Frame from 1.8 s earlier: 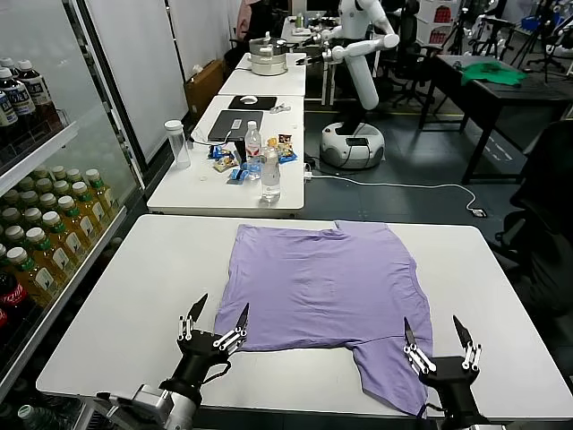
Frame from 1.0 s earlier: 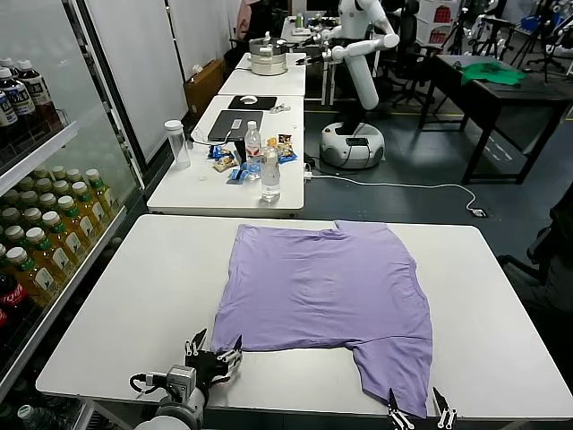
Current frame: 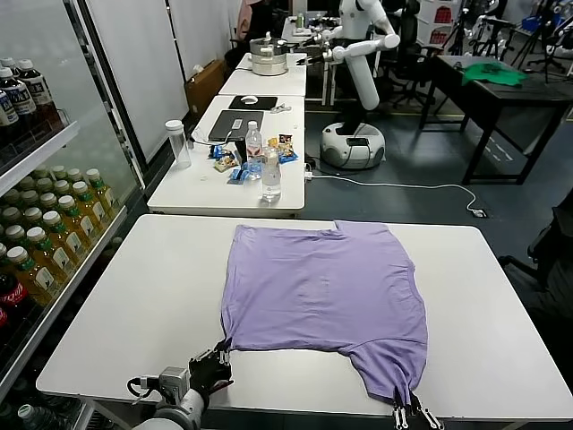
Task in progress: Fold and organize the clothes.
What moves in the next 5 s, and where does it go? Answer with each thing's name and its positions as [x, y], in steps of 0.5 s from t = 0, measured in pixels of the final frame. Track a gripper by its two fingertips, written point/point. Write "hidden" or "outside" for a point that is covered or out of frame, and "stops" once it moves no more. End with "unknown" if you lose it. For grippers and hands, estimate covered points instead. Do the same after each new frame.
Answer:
purple T-shirt: [329, 295] [328, 288] [328, 277] [328, 269] [328, 269] [328, 269] [328, 269] [328, 270] [330, 284] [333, 302] [337, 319]
robot's left gripper: [228, 338]/[230, 338] [233, 311]/[236, 312] [236, 290]/[238, 290] [241, 281]/[243, 281] [232, 276]/[249, 278] [224, 287]/[256, 290] [231, 292]/[253, 294] [240, 296]/[243, 296] [235, 300]/[237, 300] [235, 325]/[237, 325] [232, 347]/[238, 348]
robot's right gripper: [410, 384]/[404, 384] [434, 328]/[430, 328] [435, 286]/[432, 286] [431, 266]/[427, 267] [434, 272]/[412, 275] [450, 296]/[413, 297] [431, 314]/[407, 313] [419, 314]/[414, 314] [425, 319]/[422, 319] [439, 344]/[436, 344] [456, 357]/[441, 361]

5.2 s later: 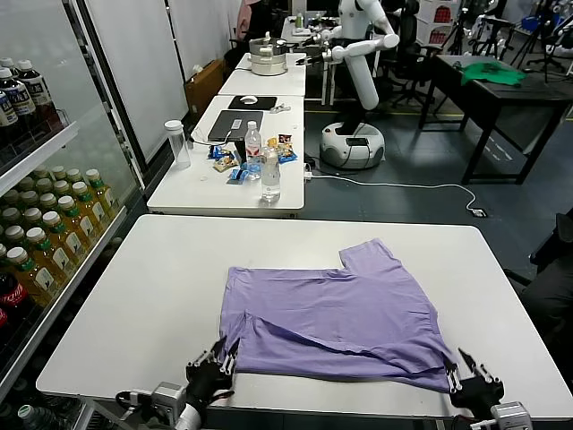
purple T-shirt: [337, 322] [337, 322] [337, 322] [337, 322] [337, 322] [337, 321] [337, 322] [337, 328] [337, 334] [334, 335] [330, 334]
robot's left gripper: [222, 338]/[237, 340] [208, 299]/[242, 304] [213, 272]/[244, 275] [221, 274]/[251, 277] [232, 276]/[246, 277] [239, 273]/[241, 273] [239, 269]/[241, 269] [239, 289]/[241, 289] [238, 303]/[242, 303] [224, 307]/[247, 310] [211, 322]/[246, 322]
robot's right gripper: [466, 334]/[440, 340] [452, 278]/[414, 284] [415, 250]/[384, 253] [396, 248]/[369, 250] [384, 256]/[373, 256] [380, 261]/[378, 261] [394, 257]/[391, 257] [416, 275]/[414, 274] [420, 292]/[415, 292] [432, 303]/[407, 302] [444, 309]/[407, 309]

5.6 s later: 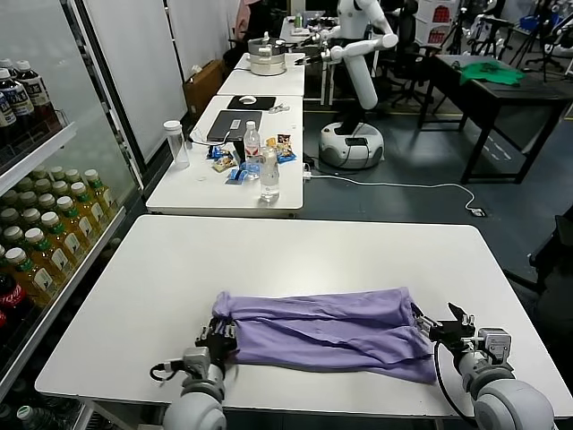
purple T-shirt: [326, 333] [258, 318] [253, 313] [273, 316] [282, 319] [286, 321] [291, 321] [292, 321] [290, 320] [291, 319] [238, 304]
robot's left gripper: [216, 320]/[230, 319] [148, 285]/[151, 284] [194, 262]/[196, 261] [269, 271]/[271, 270] [309, 283]/[315, 282] [310, 285]/[335, 286] [242, 283]/[276, 285] [223, 297]/[251, 301] [236, 307]/[244, 308] [240, 307]/[242, 306] [185, 275]/[187, 274]

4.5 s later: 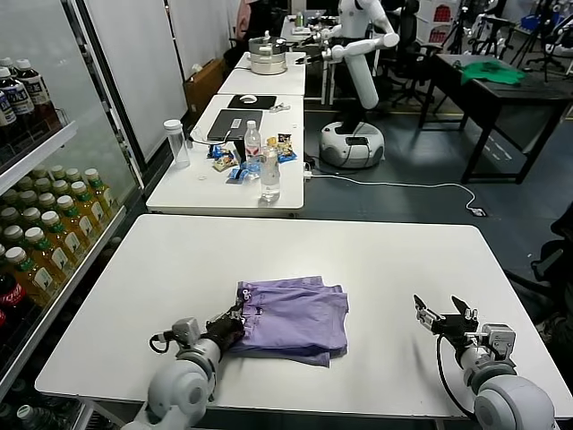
purple T-shirt: [291, 319] [238, 304] [175, 283] [254, 275] [301, 292] [302, 292] [302, 292] [304, 288] [313, 283] [327, 278] [327, 278]
robot's left gripper: [240, 307]/[242, 306] [185, 275]/[187, 274] [171, 239]/[173, 238] [283, 253]/[285, 252] [335, 252]/[349, 250] [270, 242]/[302, 240] [194, 264]/[230, 259] [178, 274]/[215, 269] [175, 276]/[212, 272] [181, 276]/[219, 274] [194, 277]/[232, 278]
robot's right gripper: [452, 299]/[415, 298] [452, 296]/[415, 295] [449, 295]/[412, 294] [455, 290]/[417, 289] [455, 286]/[418, 285] [423, 285]/[388, 285] [370, 291]/[339, 292] [351, 291]/[334, 292] [353, 276]/[351, 276] [378, 262]/[363, 264] [423, 272]/[386, 276]

